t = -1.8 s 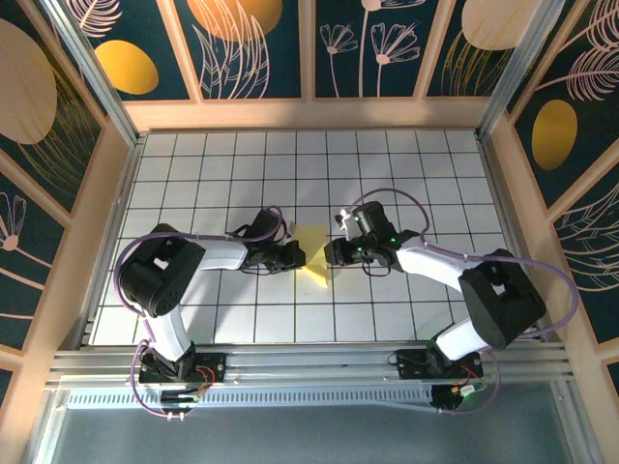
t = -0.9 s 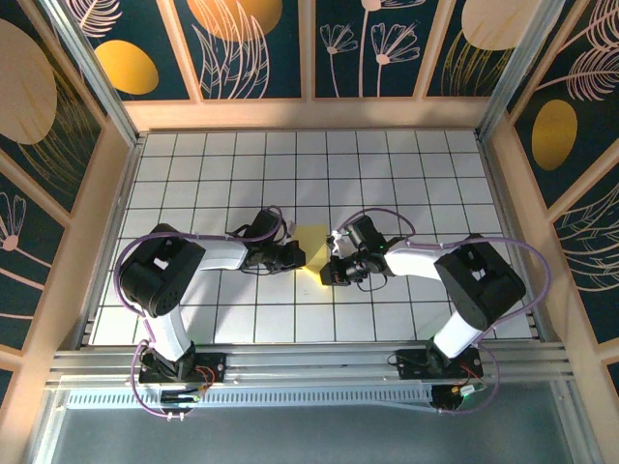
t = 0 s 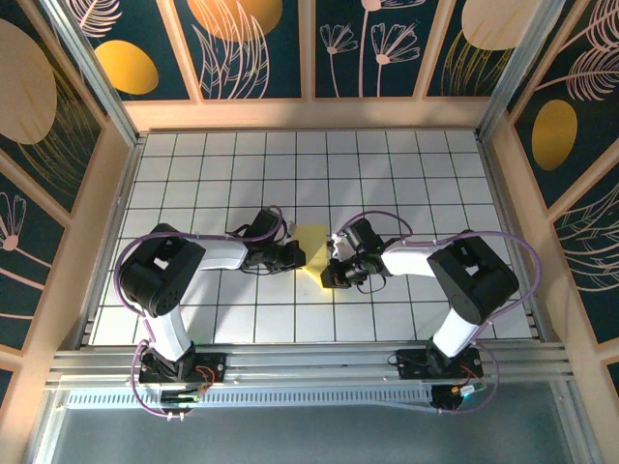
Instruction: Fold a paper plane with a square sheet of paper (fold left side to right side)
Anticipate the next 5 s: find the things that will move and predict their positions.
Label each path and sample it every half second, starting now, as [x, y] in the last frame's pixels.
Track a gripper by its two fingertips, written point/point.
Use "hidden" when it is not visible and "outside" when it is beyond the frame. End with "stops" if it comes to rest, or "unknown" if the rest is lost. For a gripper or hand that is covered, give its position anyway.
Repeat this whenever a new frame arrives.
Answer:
robot's left gripper: [304, 263]/[304, 263] [304, 263]/[304, 263] [304, 263]/[304, 263] [304, 263]/[304, 263] [304, 263]/[304, 263] [304, 263]/[304, 263] [305, 255]/[305, 255] [317, 278]/[317, 278] [318, 275]/[318, 275] stops

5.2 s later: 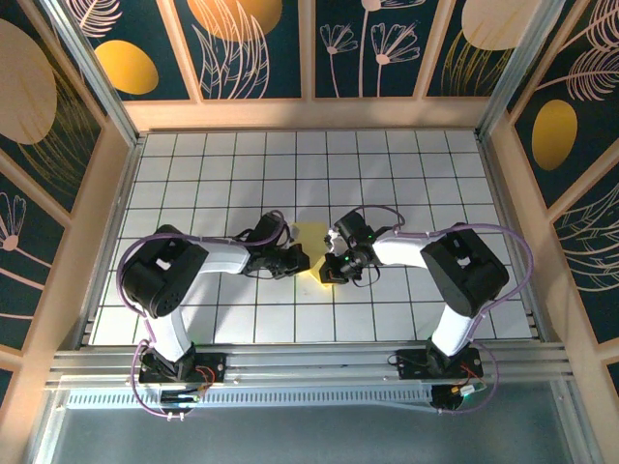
robot's left gripper: [308, 267]/[308, 267] [293, 254]/[293, 254] [272, 242]/[272, 242] [302, 260]/[302, 260] [303, 261]/[303, 261] [303, 261]/[303, 261] [303, 261]/[303, 261] [303, 261]/[303, 261] [303, 261]/[303, 261] [305, 260]/[305, 260] [299, 247]/[306, 243]
robot's right gripper: [323, 283]/[323, 283] [322, 283]/[322, 283] [322, 283]/[322, 283] [322, 283]/[322, 283] [322, 281]/[322, 281] [317, 274]/[317, 274] [313, 274]/[313, 274] [317, 281]/[317, 281] [324, 288]/[324, 288] [330, 262]/[338, 263] [325, 251]/[336, 251]

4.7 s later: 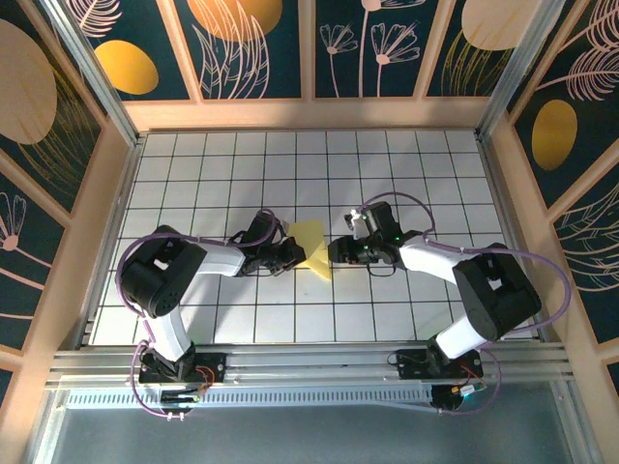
robot's left gripper: [305, 259]/[305, 259] [291, 240]/[301, 235] [283, 242]/[293, 236] [282, 241]/[291, 235] [283, 245]/[292, 240] [291, 255]/[297, 251] [291, 255]/[297, 251] [291, 255]/[297, 251] [286, 245]/[296, 237] [286, 242]/[295, 234] [295, 238]/[302, 232]
robot's right gripper: [328, 255]/[340, 255] [324, 254]/[335, 254] [321, 255]/[329, 254] [319, 255]/[324, 255] [319, 254]/[323, 254] [318, 252]/[324, 252] [316, 250]/[322, 249] [314, 254]/[320, 254] [319, 254]/[319, 254] [320, 251]/[320, 251] [322, 248]/[323, 248]

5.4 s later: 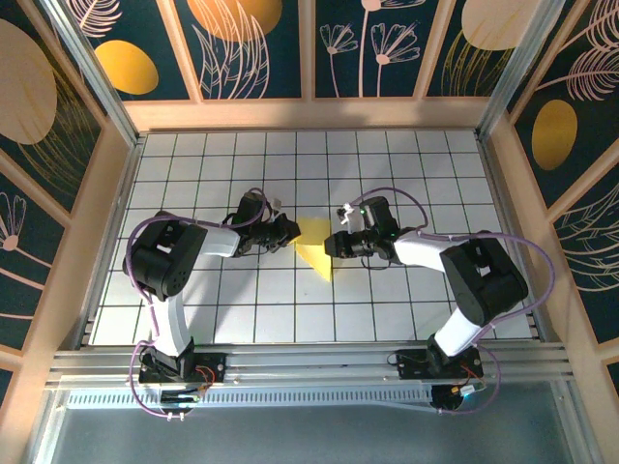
yellow paper sheet: [314, 244] [315, 246] [313, 247] [312, 248] [312, 249] [313, 250] [313, 251] [313, 254] [313, 258] stops
robot's left gripper: [301, 234]/[301, 233] [304, 235]/[304, 235] [304, 234]/[304, 234] [304, 234]/[304, 234] [304, 234]/[304, 234] [301, 236]/[306, 231] [270, 220]/[278, 212] [286, 246]/[294, 241] [300, 254]/[309, 250] stops
robot's right gripper: [323, 249]/[326, 248] [328, 240]/[340, 238] [316, 272]/[331, 266] [320, 267]/[331, 262] [321, 268]/[330, 264] [325, 266]/[326, 266] [326, 268]/[326, 268] [324, 276]/[324, 276] stops

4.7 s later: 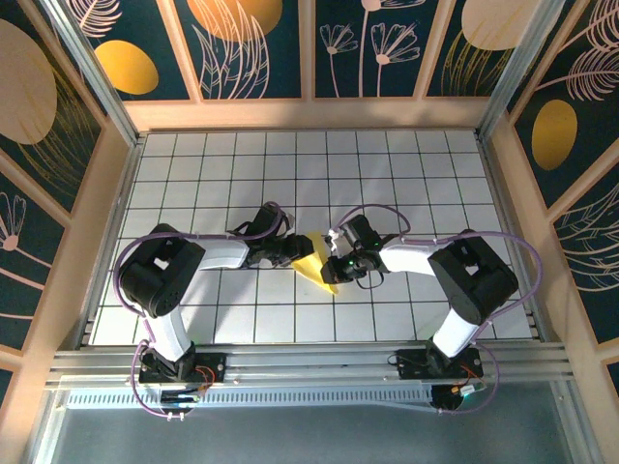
robot's left gripper: [303, 256]/[312, 251] [302, 255]/[312, 251] [302, 255]/[312, 251] [302, 255]/[312, 251] [302, 255]/[312, 250] [302, 255]/[312, 250] [302, 255]/[312, 250] [302, 255]/[312, 250] [302, 254]/[313, 249] [309, 237]/[313, 235] [317, 251]/[318, 251]
robot's right gripper: [323, 279]/[325, 279] [321, 268]/[330, 267] [318, 265]/[326, 266] [318, 263]/[320, 263] [325, 260]/[325, 260] stops

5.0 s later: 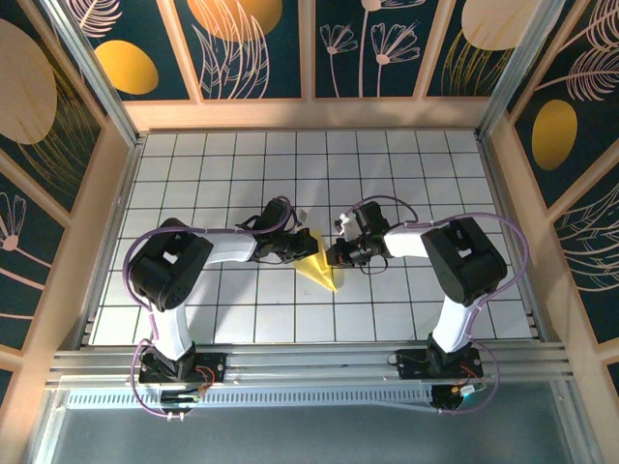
robot's right gripper: [326, 263]/[326, 263] [326, 263]/[326, 263] [326, 263]/[326, 263] [325, 260]/[328, 260] [330, 256]/[330, 256] [325, 281]/[325, 281] [326, 284]/[326, 284] [328, 286]/[328, 286] stops

